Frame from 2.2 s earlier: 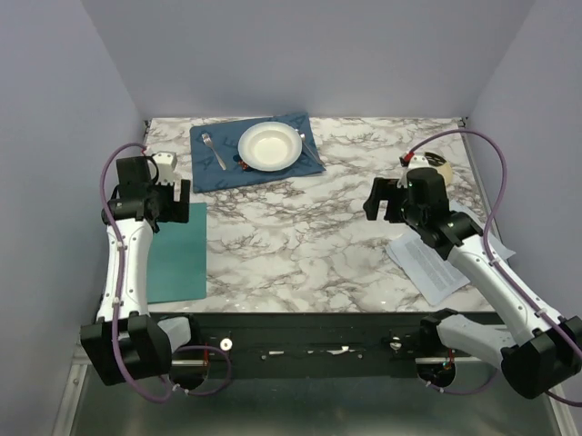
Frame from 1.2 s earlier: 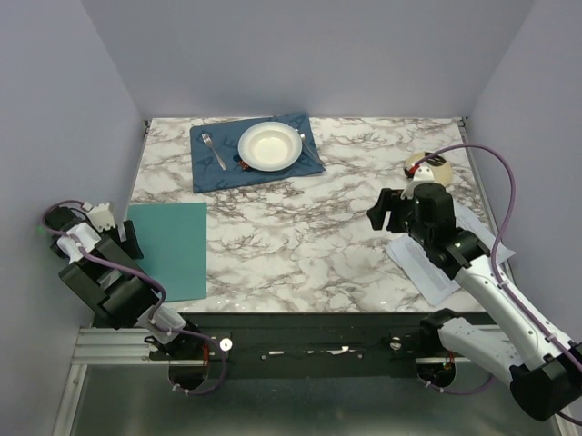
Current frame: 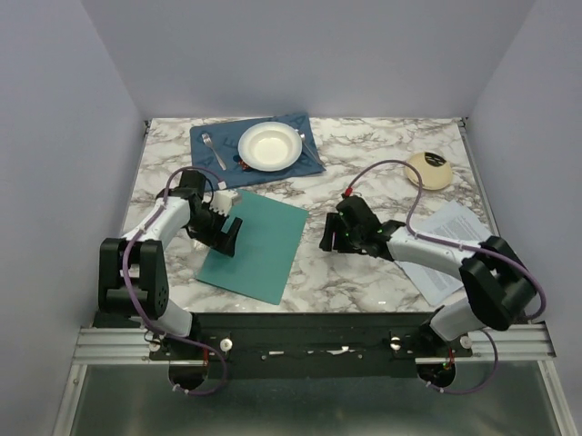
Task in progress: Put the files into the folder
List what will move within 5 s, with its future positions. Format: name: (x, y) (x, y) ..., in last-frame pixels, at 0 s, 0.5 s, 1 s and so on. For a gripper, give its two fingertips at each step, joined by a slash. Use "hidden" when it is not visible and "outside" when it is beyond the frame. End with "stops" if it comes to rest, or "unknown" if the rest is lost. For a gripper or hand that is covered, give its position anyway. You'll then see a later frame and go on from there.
teal folder: (253, 246) (263, 247) (269, 248) (284, 250) (294, 252) (294, 252) (292, 251) (291, 249) (289, 250) stops
robot's left gripper: (212, 243)/(233, 254) (178, 223)/(203, 235) (197, 234)/(218, 255) (232, 249)/(246, 275) (256, 241)/(269, 269) (235, 183)/(258, 201) (228, 182)/(251, 198) (222, 185)/(244, 201) (216, 195)/(237, 212) (210, 209)/(232, 226) (210, 210)/(232, 226)
robot's right gripper: (321, 244)/(339, 246) (310, 236)/(327, 238) (311, 241)/(327, 245) (320, 254)/(336, 260) (336, 255)/(352, 261) (320, 294)/(335, 298) (314, 293)/(328, 299) (309, 286)/(322, 294) (320, 273)/(332, 284) (328, 269)/(338, 277) (325, 278)/(334, 287)

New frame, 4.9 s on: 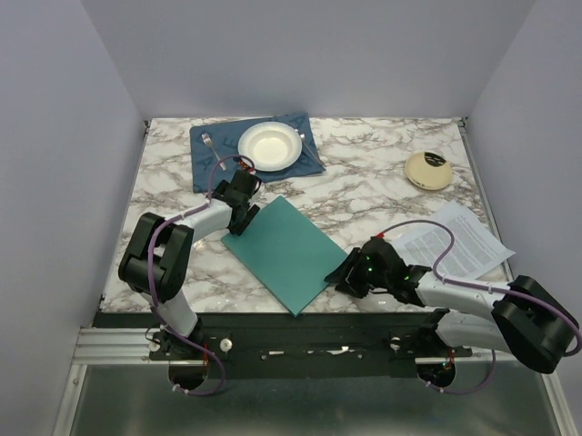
teal folder: (287, 253) (286, 253) (285, 253) (287, 252) (290, 245) (293, 236) (291, 232) (283, 238) (281, 242) stops
robot's left gripper: (210, 210)/(232, 226) (211, 211)/(233, 227) (215, 211)/(236, 228) (219, 212)/(238, 230) (208, 165)/(238, 179) (180, 182)/(212, 190) (161, 191)/(193, 195) (161, 193)/(193, 196) (163, 199)/(194, 202) (164, 202)/(195, 207) (165, 202)/(196, 207)
robot's right gripper: (326, 278)/(336, 287) (318, 278)/(326, 286) (317, 272)/(323, 280) (317, 277)/(317, 277) (330, 241)/(330, 241) (295, 244)/(295, 244) (250, 274)/(262, 261) (256, 291)/(270, 271) (279, 223)/(298, 216) (279, 238)/(294, 232) (287, 240)/(295, 239)

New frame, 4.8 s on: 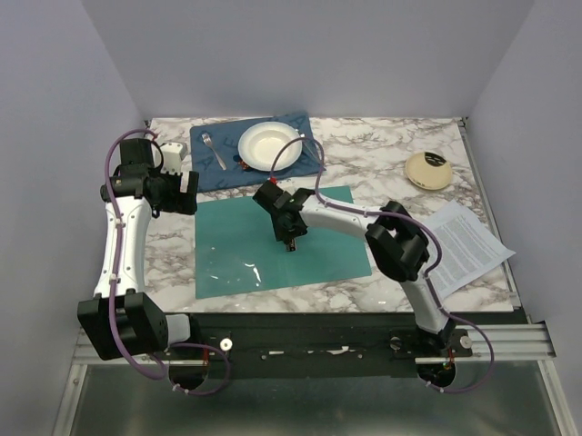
printed paper sheet: (448, 251) (448, 251) (448, 251) (448, 251) (448, 251) (448, 251) (450, 253) (432, 248) (370, 233) (346, 227) (346, 227)
printed paper sheet: (446, 252) (446, 252) (446, 252) (446, 252) (446, 252) (446, 252) (447, 253) (430, 249) (367, 232) (342, 225) (342, 225)
robot's right gripper: (284, 238)/(294, 236) (292, 243)/(299, 243) (303, 244)/(330, 247) (367, 228)/(391, 236) (382, 238)/(401, 243) (390, 244)/(400, 246) (395, 249)/(395, 249) (386, 244)/(386, 244) (323, 245)/(323, 245) (303, 241)/(330, 235) (375, 198)/(397, 204)

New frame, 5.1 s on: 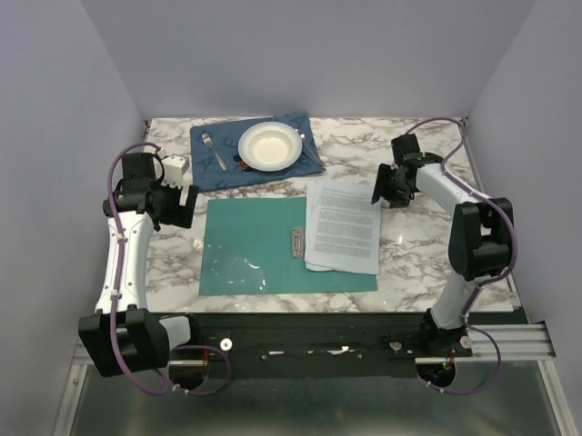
robot's right gripper: (373, 203)/(389, 207) (371, 214)/(379, 216) (376, 218)/(376, 218) (373, 213)/(374, 213) (374, 217)/(374, 217) (374, 227)/(382, 230) (378, 230)/(378, 230) (377, 221)/(377, 221) (346, 197)/(352, 197) (369, 219)/(388, 225) (374, 227)/(384, 230)

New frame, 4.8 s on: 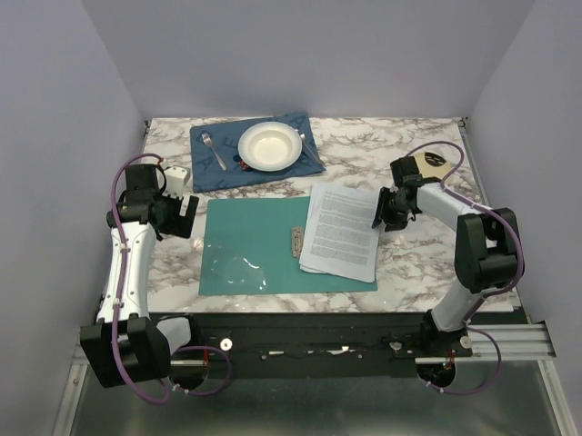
printed paper sheet: (342, 231) (342, 232) (338, 230) (317, 224) (261, 268) (227, 296) (227, 296) (227, 296) (227, 296) (247, 256) (268, 234)
robot's right gripper: (374, 226)/(385, 230) (378, 229)/(378, 229) (376, 223)/(376, 223) (325, 210)/(325, 210) (307, 207)/(307, 207) (297, 222)/(312, 220) (264, 254)/(273, 248) (251, 274)/(257, 269) (245, 275)/(248, 274) (257, 255)/(257, 255) (286, 217)/(286, 217)

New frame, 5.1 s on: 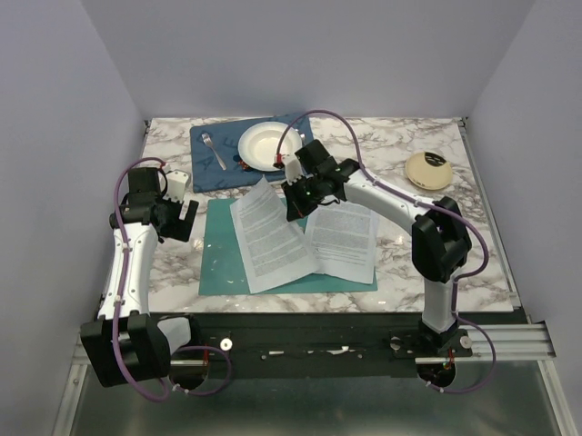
printed paper sheet: (270, 236) (284, 233) (286, 232) (275, 229) (266, 224) (256, 220) (250, 223) (247, 225) (249, 241) (246, 238) (243, 243)
robot's right gripper: (289, 219)/(289, 219) (302, 211)/(302, 211) (301, 213)/(301, 213) (292, 211)/(292, 211) (282, 207)/(282, 207) (277, 212)/(277, 212) (270, 213)/(270, 213) (268, 213)/(268, 213) (279, 233)/(279, 233) (270, 228)/(270, 228) (266, 233)/(266, 233)

